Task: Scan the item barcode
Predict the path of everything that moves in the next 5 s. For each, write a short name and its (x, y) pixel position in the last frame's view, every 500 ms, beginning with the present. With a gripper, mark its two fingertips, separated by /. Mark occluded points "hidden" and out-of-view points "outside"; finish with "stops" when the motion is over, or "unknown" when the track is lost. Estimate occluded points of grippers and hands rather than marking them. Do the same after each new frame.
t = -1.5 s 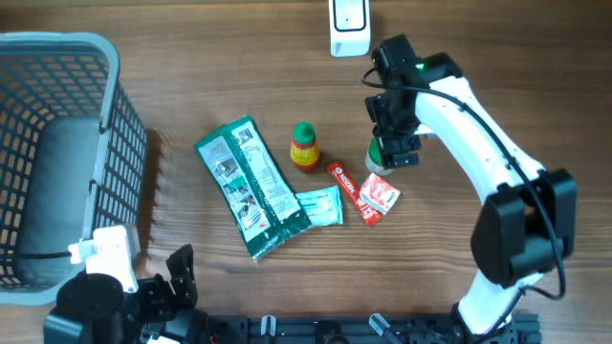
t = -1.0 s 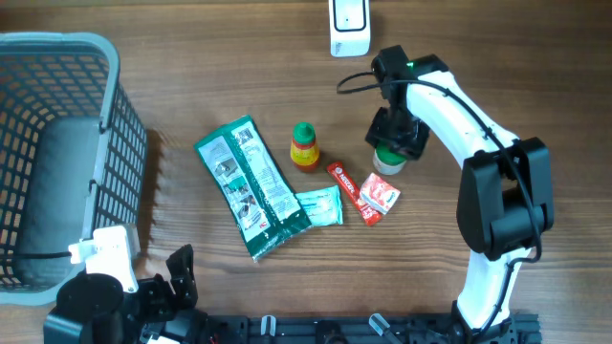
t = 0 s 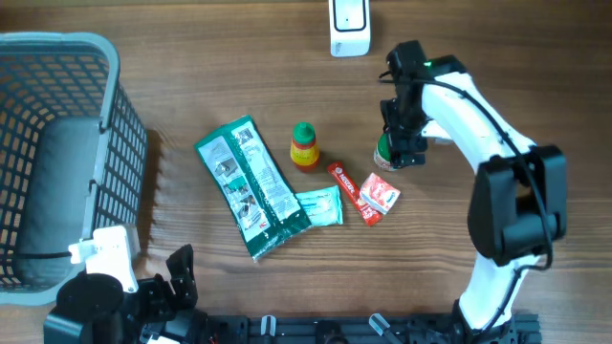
green-lidded jar: (389, 151) (389, 151) (389, 152) (390, 151) (390, 150) (392, 147) (392, 147) (390, 152) (385, 170) (353, 203) (359, 180)
robot's right gripper: (390, 126)/(398, 166) (373, 157)/(416, 155) (399, 119)/(418, 164) (387, 132)/(398, 171) (373, 145)/(417, 149) (390, 108)/(436, 131) (377, 121)/(417, 145) (378, 142)/(402, 160) (373, 159)/(400, 173) (322, 207)/(353, 214) (349, 141)/(379, 148)

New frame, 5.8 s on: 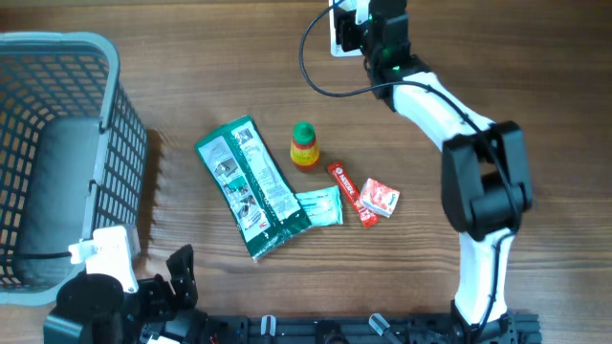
small pink and white packet: (380, 197) (380, 197) (380, 197) (380, 197) (380, 197) (380, 197) (379, 197) (378, 197) (369, 205) (354, 227) (356, 249)
robot's right gripper: (337, 7)/outside (342, 6)/outside (610, 57)/outside outside outside (421, 155)/(453, 187) (387, 197)/(403, 218) (387, 199)/(396, 211) (382, 192)/(382, 192) (368, 227)/(368, 226) (368, 240)/(368, 238)

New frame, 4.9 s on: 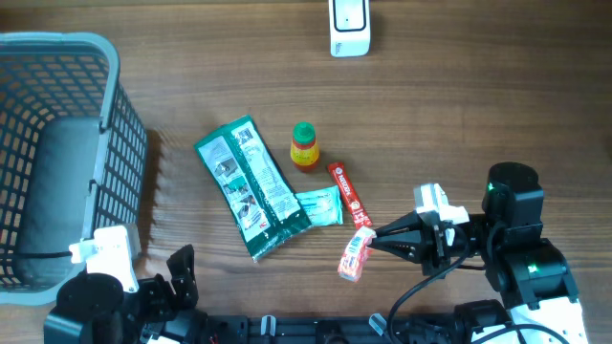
small pink and white packet: (357, 254) (352, 228) (345, 135) (354, 54) (387, 11) (457, 28) hidden hidden hidden hidden (610, 153)
robot's right gripper: (368, 239)/(368, 238) (365, 218)/(365, 217) (357, 148)/(357, 150) (358, 50)/(357, 51) (352, 28)/(352, 29) (468, 37)/(468, 39) outside outside (579, 37)/(593, 74) (340, 107)/(357, 150) (291, 127)/(308, 167)

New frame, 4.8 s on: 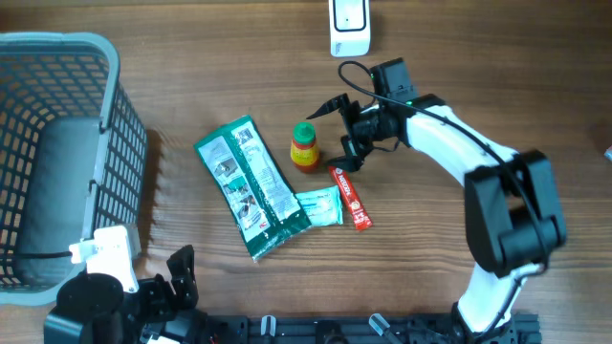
red sauce bottle with green cap: (304, 148) (319, 154) (335, 159) (373, 157) (377, 157) (376, 162) (373, 172) (373, 139) (375, 78) (376, 17) (363, 2)
robot's right gripper: (310, 119)/(326, 161) (281, 152)/(293, 174) (298, 153)/(312, 149) (356, 128)/(379, 128) (354, 129)/(399, 132) (368, 125)/(401, 136) (364, 136)/(382, 141) (341, 171)/(357, 172) (316, 167)/(338, 157) (346, 45)/(372, 25) outside

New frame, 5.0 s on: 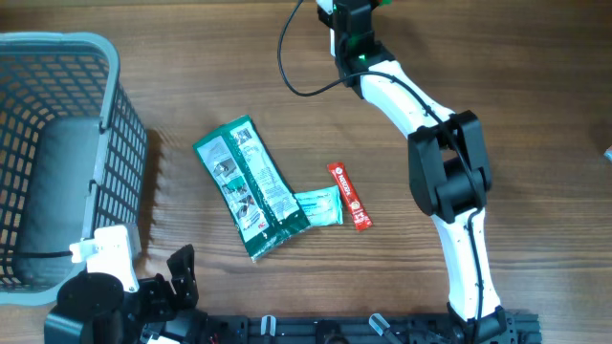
red sauce bottle with green cap: (363, 2) (559, 19) (598, 123) stops
red Nescafe stick sachet: (350, 196) (350, 196) (350, 196) (350, 196) (350, 196) (351, 196) (343, 190) (335, 184) (339, 50) hidden hidden
robot's right gripper: outside (537, 12)/outside (599, 82)/outside (467, 52)/(505, 74) (342, 188)/(361, 182) (348, 197)/(356, 194) (345, 194)/(345, 194) (335, 182)/(335, 182) (339, 53)/(339, 53) outside outside

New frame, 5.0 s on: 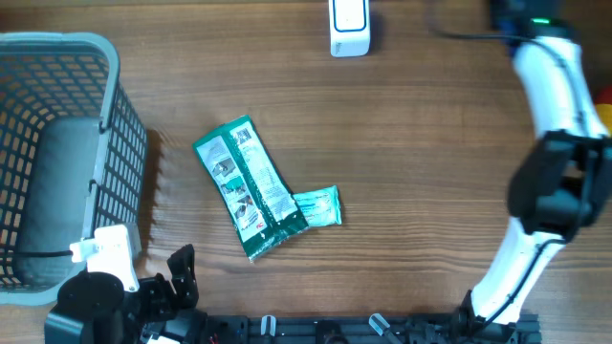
small teal wipes pack: (316, 207) (316, 207) (316, 207) (318, 213) (330, 211) (351, 187) (358, 145) (342, 44) (347, 13) (353, 4) (543, 115)
large green and white pouch: (251, 186) (251, 186) (251, 186) (250, 186) (248, 184) (244, 179) stops
robot's right gripper: outside (570, 83)/outside (383, 101)/(419, 129) (319, 213)/(340, 217) (350, 209)/(351, 211) (336, 168)/(336, 169) (373, 167)/(373, 167) (354, 63)/(354, 63) (348, 22)/(348, 23) (365, 20)/(366, 21) (551, 128)/(555, 135)

